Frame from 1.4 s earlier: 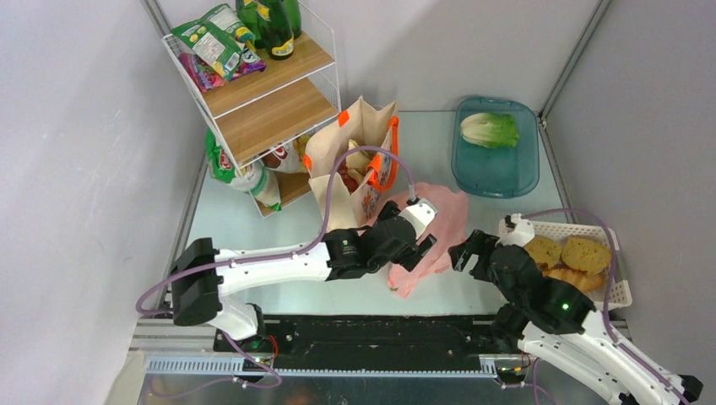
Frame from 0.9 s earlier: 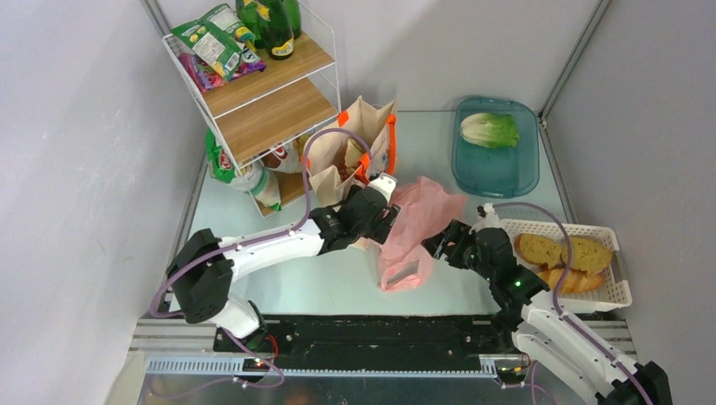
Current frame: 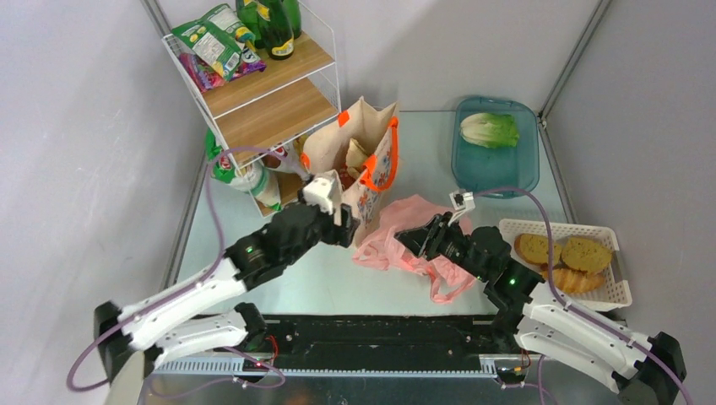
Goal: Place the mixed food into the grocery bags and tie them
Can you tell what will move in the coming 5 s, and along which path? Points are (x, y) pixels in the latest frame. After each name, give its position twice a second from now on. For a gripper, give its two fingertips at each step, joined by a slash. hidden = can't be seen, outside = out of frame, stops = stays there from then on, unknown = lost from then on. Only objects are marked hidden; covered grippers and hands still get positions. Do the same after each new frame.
pink plastic grocery bag: (416, 241) (418, 239) (420, 237) (424, 235) (423, 233) (414, 230) (419, 224) (409, 221) (418, 217) (427, 221) (420, 224)
robot's left gripper: (333, 210)/(359, 220) (355, 243)/(371, 262) (364, 238)/(380, 261) (385, 249)/(387, 253) (383, 226)/(383, 226) (378, 215)/(378, 215) (384, 202)/(384, 202) (353, 176)/(353, 176) (370, 173)/(370, 173) (373, 193)/(373, 193) (354, 217)/(354, 217)
robot's right gripper: (395, 233)/(401, 232) (403, 218)/(406, 220) (403, 222)/(405, 224) (405, 219)/(407, 222) (438, 222)/(457, 230) (427, 244)/(452, 243) (433, 235)/(447, 236) (472, 237)/(473, 237) (453, 228)/(460, 229) (438, 205)/(452, 204) (495, 147)/(521, 167)

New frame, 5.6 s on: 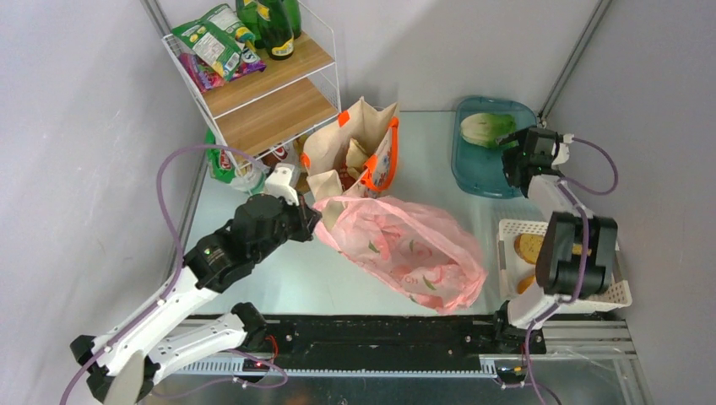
pink plastic grocery bag: (405, 249) (395, 269) (401, 262) (404, 257) (411, 244) (413, 245) (412, 241) (418, 229) (425, 222) (428, 226) (427, 229)
green lettuce head: (490, 130) (490, 130) (488, 127) (511, 91) (450, 121) (404, 193) (411, 237) (425, 237) stops
robot's left gripper: (320, 213)/(320, 213) (330, 211)/(330, 211) (341, 200)/(341, 200) (347, 193)/(347, 193) (367, 174)/(367, 174) (370, 175)/(370, 175) (369, 174)/(369, 174) (377, 146)/(377, 146) (392, 164)/(392, 164) (378, 185)/(378, 185) (374, 197)/(374, 197)
robot's right gripper: (497, 139)/(505, 167) (487, 112)/(488, 139) (487, 126)/(487, 127) (508, 100)/(508, 101) (453, 125)/(454, 125) (416, 209)/(417, 207) (417, 248)/(420, 247) (431, 251)/(456, 244) (468, 222)/(496, 226) (544, 228)/(567, 261) (561, 238)/(573, 273)

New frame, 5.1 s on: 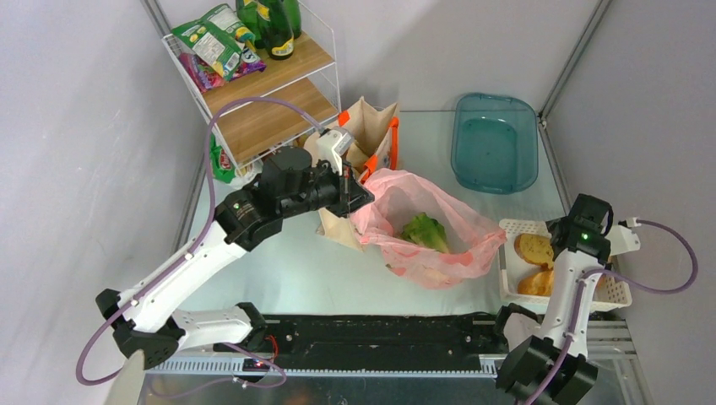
bread slice: (539, 251) (539, 249) (538, 244) (536, 238) (535, 238) (536, 235) (552, 220) (537, 186) (472, 190) (408, 214) (400, 219)
bread slice: (585, 254) (586, 253) (586, 248) (585, 241) (585, 241) hidden (585, 236) hidden hidden (585, 236) (585, 236)
white perforated basket: (564, 265) (565, 263) (565, 258) (564, 251) stops
robot's left gripper: (374, 197)/(374, 197) (372, 195)/(372, 195) (369, 192)/(369, 192) (370, 191)/(370, 191) (370, 190)/(370, 190) (369, 188)/(369, 188) (369, 188)/(369, 188) (373, 183)/(373, 183) (373, 177)/(373, 177) (374, 180)/(374, 180) (377, 188)/(377, 188)
robot's right gripper: (559, 235)/(570, 269) (540, 244)/(547, 276) (547, 255)/(548, 269) (560, 247)/(560, 247) (547, 233)/(550, 256) (540, 240)/(540, 242) (565, 225)/(565, 225) (547, 190)/(547, 190) (478, 182)/(478, 182) (410, 211)/(421, 203) (441, 192)/(474, 187)

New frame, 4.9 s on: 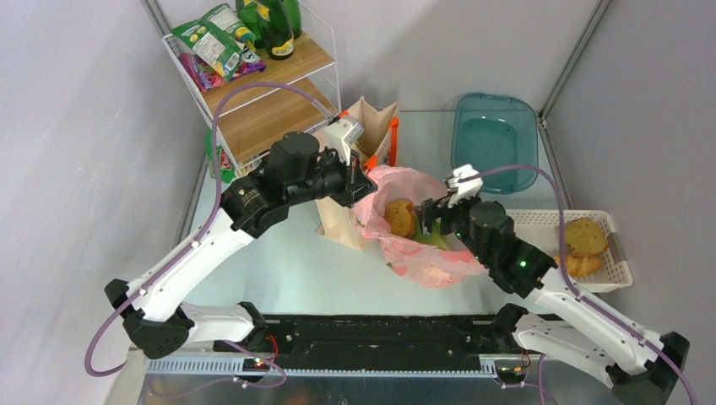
bread slice: (585, 236) (585, 236) hidden hidden hidden hidden (563, 184) (460, 180) (405, 213) (395, 221) (387, 228)
robot's left gripper: (376, 186)/(376, 186) (378, 189)/(378, 189) (375, 199)/(375, 199) (371, 198)/(371, 198) (372, 198)/(372, 198) (367, 194)/(367, 194) (364, 193)/(364, 193) stops
robot's right gripper: (416, 206)/(447, 193) (538, 191)/(563, 219) (585, 233)/(595, 269) (586, 221)/(598, 254) (584, 231)/(589, 255) (583, 241)/(583, 241) (569, 188)/(569, 188) (470, 183)/(470, 183) (423, 207)/(423, 207) (414, 201)/(438, 191) (465, 190)/(491, 192)

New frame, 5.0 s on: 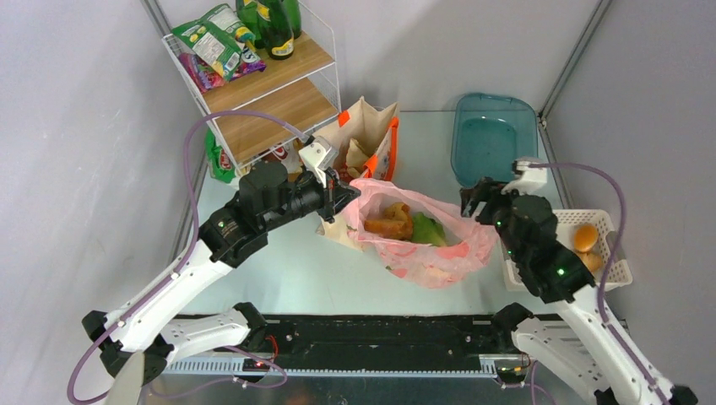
round orange bun: (584, 237) hidden hidden hidden hidden hidden hidden (568, 188) (437, 174) (383, 215) (381, 216)
robot's right gripper: (462, 189)/(488, 191) (508, 205)/(533, 219) (585, 221)/(599, 251) (588, 225)/(600, 253) (582, 220)/(602, 243) (587, 234)/(599, 249) (589, 239)/(590, 241) (586, 183)/(587, 185) (436, 183)/(436, 182) (399, 209)/(399, 209) (412, 210)/(438, 198)

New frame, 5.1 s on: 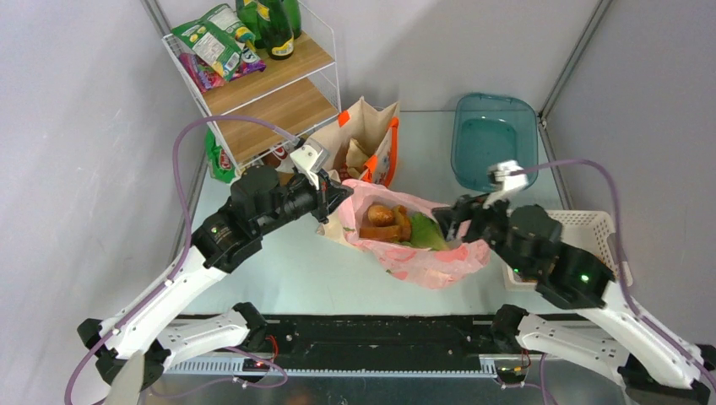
pink plastic grocery bag: (416, 234) (417, 234) (416, 234) (415, 234) (415, 231) (406, 230) (407, 219) (426, 220) (419, 231) (426, 225) (424, 224)
green lettuce head: (425, 234) (425, 234) (425, 234) (425, 234) (424, 232) hidden (406, 222) hidden hidden hidden hidden
robot's left gripper: (352, 189)/(352, 189) (352, 189)/(352, 189) (352, 189)/(352, 189) (352, 189)/(352, 189) (352, 189)/(352, 189) (358, 158)/(358, 158) (372, 178)/(372, 178) (362, 175)/(362, 175) (358, 171)/(358, 171) (366, 164)/(366, 164) (370, 166)/(370, 166)
robot's right gripper: (432, 208)/(458, 201) (497, 212)/(516, 226) (482, 213)/(488, 237) (488, 213)/(488, 228) (490, 199)/(490, 199) (501, 171)/(501, 171) (515, 147)/(515, 147) (497, 171)/(497, 171) (507, 164)/(507, 164) (507, 155)/(532, 162) (484, 168)/(517, 146)

